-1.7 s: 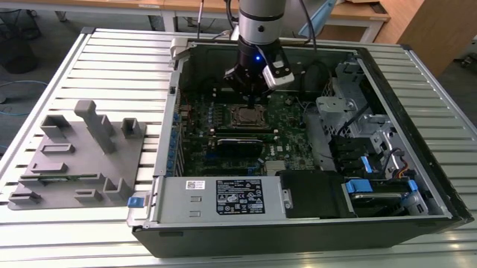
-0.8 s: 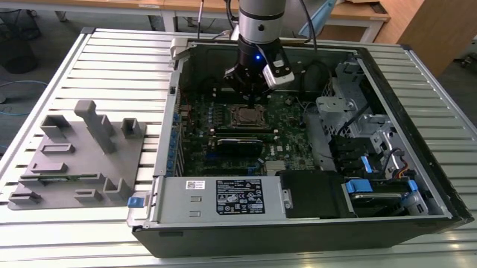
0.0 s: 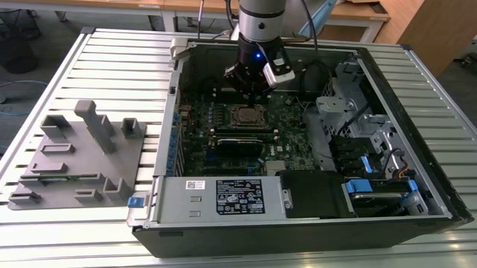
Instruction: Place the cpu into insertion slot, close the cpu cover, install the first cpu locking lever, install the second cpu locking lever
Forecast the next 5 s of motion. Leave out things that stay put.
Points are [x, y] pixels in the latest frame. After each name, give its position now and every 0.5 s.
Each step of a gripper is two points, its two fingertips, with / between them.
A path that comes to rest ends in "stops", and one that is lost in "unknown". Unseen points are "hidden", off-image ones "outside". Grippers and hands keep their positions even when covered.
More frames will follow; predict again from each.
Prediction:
gripper: [252, 112]/[252, 112] [252, 110]/[252, 110] [252, 110]/[252, 110] [252, 111]/[252, 111] [252, 113]/[252, 113] [253, 116]/[253, 116] [253, 119]/[253, 119] [253, 119]/[253, 119] [252, 120]/[252, 120] [250, 121]/[250, 121] [248, 122]/[248, 122]

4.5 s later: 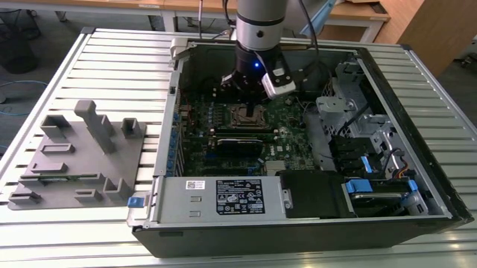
gripper: [250, 121]/[250, 121] [248, 122]/[248, 122] [245, 124]/[245, 124] [245, 124]/[245, 124] [245, 124]/[245, 124] [244, 125]/[244, 125] [243, 126]/[242, 126] [242, 129]/[242, 129] [241, 131]/[241, 131] [239, 132]/[239, 132] [237, 133]/[237, 133]

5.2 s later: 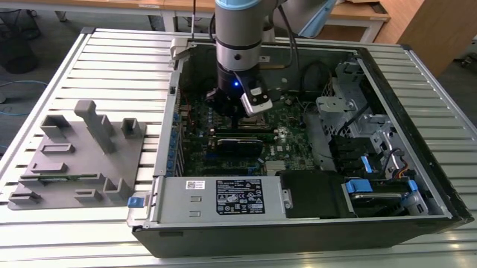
gripper: [236, 133]/[236, 133] [236, 133]/[235, 133] [235, 132]/[235, 132] [235, 132]/[235, 132] [233, 133]/[233, 133] [232, 132]/[232, 132] [232, 131]/[232, 131] [233, 130]/[232, 130] [233, 129]/[233, 129] [233, 126]/[233, 126] [233, 123]/[233, 123]

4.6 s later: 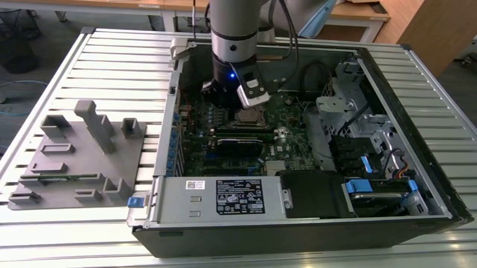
gripper: [233, 125]/[233, 125] [233, 122]/[233, 122] [234, 119]/[233, 119] [234, 116]/[234, 116] [235, 114]/[235, 114] [240, 114]/[240, 114] [245, 115]/[245, 115] [246, 118]/[246, 118] [246, 122]/[246, 121] [245, 124]/[245, 124] [242, 127]/[242, 127]

